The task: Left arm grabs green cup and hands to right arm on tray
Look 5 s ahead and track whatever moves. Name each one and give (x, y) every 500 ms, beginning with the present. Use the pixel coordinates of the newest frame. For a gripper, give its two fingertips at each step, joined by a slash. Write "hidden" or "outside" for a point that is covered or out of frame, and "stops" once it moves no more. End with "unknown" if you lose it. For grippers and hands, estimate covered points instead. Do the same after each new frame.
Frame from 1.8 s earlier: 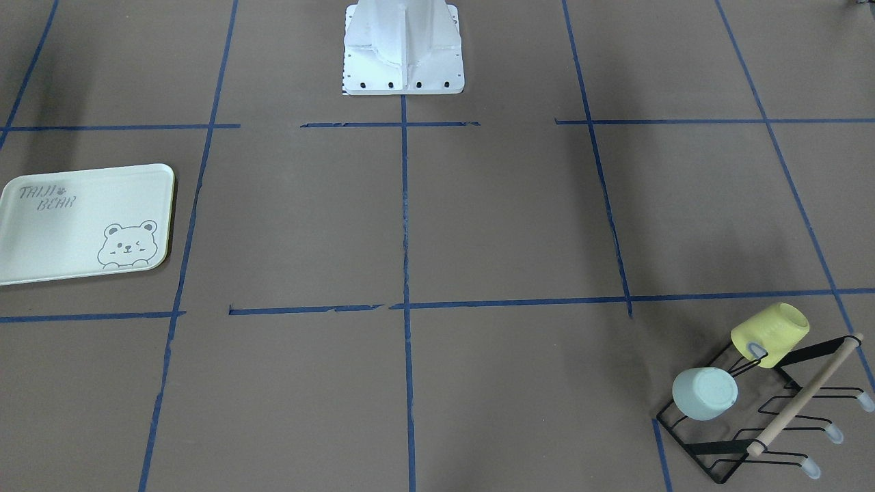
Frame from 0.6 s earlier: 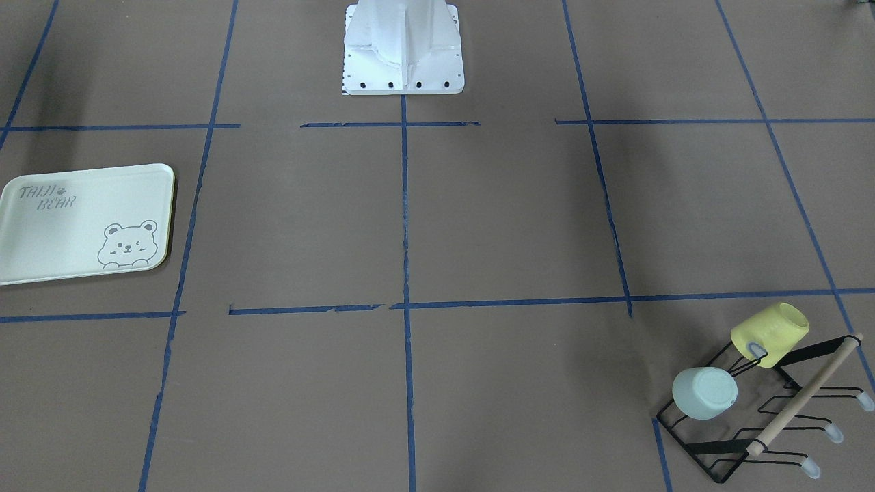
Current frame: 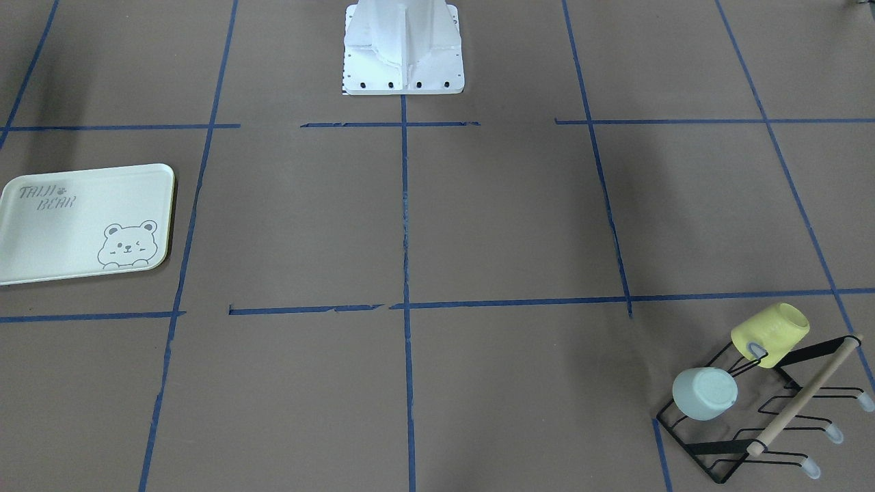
pale green cup: (704, 392) (704, 392) (704, 392) (704, 392) (704, 392) (704, 392) (704, 392) (707, 380) (714, 358) (721, 335) (692, 310)
robot's left gripper: outside outside/(813, 277) (783, 327)/(716, 322) (747, 357)/(681, 357) (738, 376)/(674, 377) (744, 392)/(680, 393) (743, 395)/(683, 397) (733, 397)/(689, 398) (740, 388)/(694, 389) (780, 343)/(726, 346) (728, 303)/(685, 307)

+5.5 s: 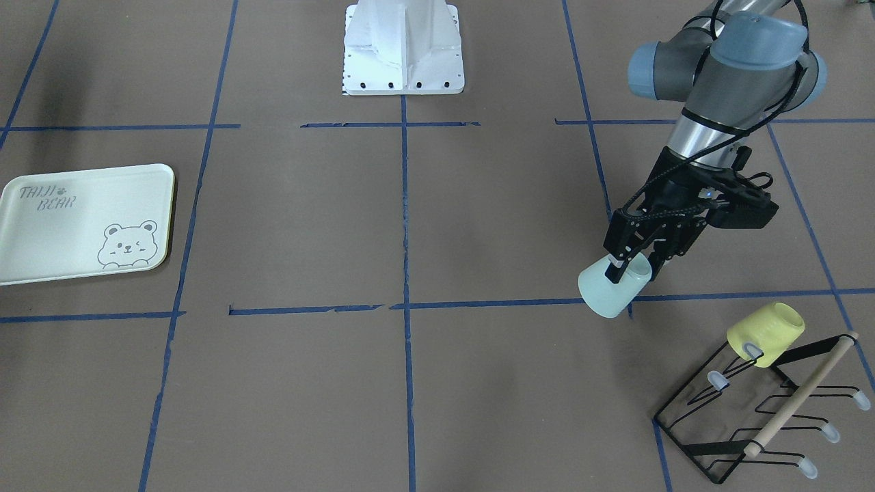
pale green cup: (612, 284) (550, 227) (488, 169) (446, 124) (430, 92) (413, 61) (409, 56) (406, 52) (403, 51) (401, 51) (396, 51)
robot's left gripper: (644, 278)/(613, 280) (564, 235)/(544, 232) (501, 179)/(491, 171) (458, 118)/(453, 104) (438, 85)/(436, 70) (430, 76)/(428, 61) (427, 73)/(425, 57) (425, 70)/(423, 55) (422, 68)/(420, 53) (419, 66)/(416, 51) (413, 67)/(410, 52)
robot's right gripper: outside (63, 133)/(34, 158) (183, 98)/(164, 134) (268, 43)/(261, 92) outside/(328, 48) outside/(362, 37) outside/(382, 43) outside/(391, 47) outside/(395, 48) (402, 11)/(401, 41) (403, 10)/(401, 41)

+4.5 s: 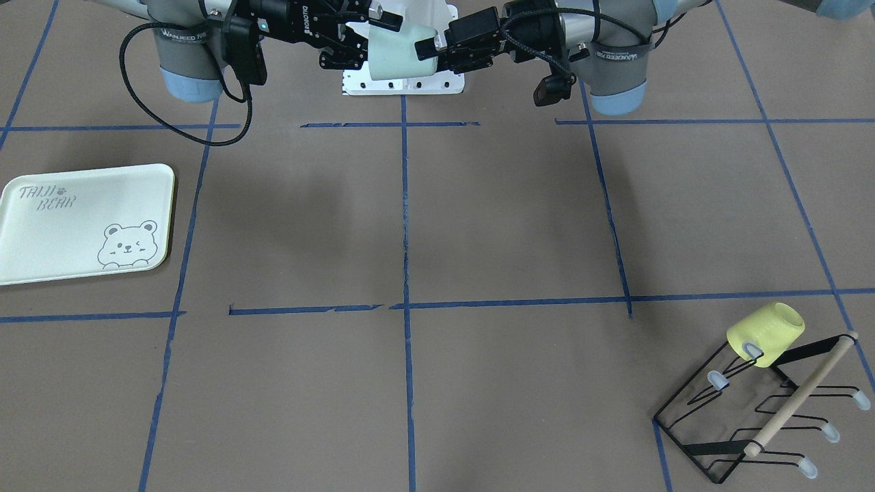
pale green cup: (401, 51) (396, 51) (394, 55) (393, 60) (382, 81) (353, 135) (273, 202) (144, 204) (72, 201) (27, 196) (9, 196)
robot's left gripper: (419, 66)/(416, 51) (413, 67)/(410, 52) (412, 67)/(409, 52) (421, 76)/(417, 56) (441, 125)/(434, 110) (506, 203)/(476, 199) (621, 237)/(574, 240) (762, 225)/(703, 221) outside/(835, 164) outside outside
robot's right gripper: (402, 11)/(401, 41) (403, 10)/(401, 41) (404, 20)/(403, 35) (406, 31)/(405, 34) (405, 37)/(405, 39) (389, 103)/(388, 105) (311, 192)/(309, 193) (192, 203)/(190, 204) (70, 195)/(67, 196) (25, 189)/(23, 190) (21, 199)/(18, 200)

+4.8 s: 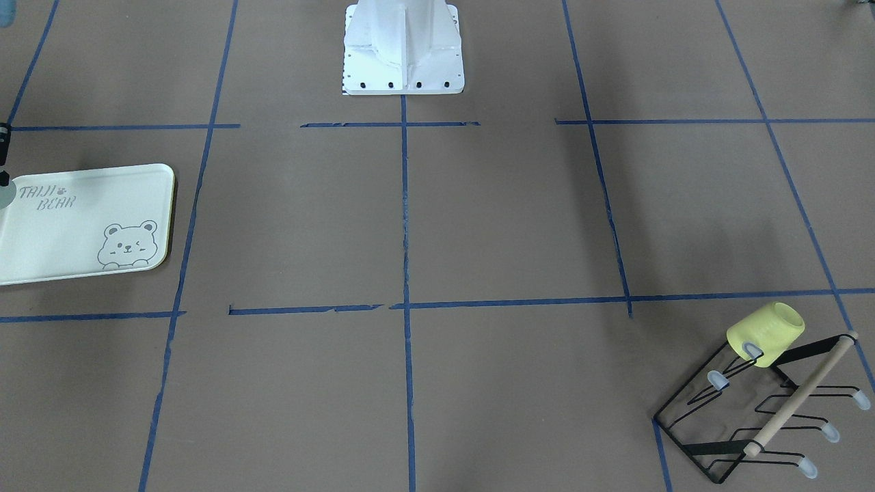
pale green cup: (1, 193) (21, 200) (40, 207) (53, 210) stops
robot's right gripper: (20, 190)/(18, 190) (33, 215)/(30, 216) (84, 216)/(82, 216) (97, 215)/(94, 216) (106, 215)/(96, 217) (116, 201)/(66, 211) (34, 187)/outside outside outside stops

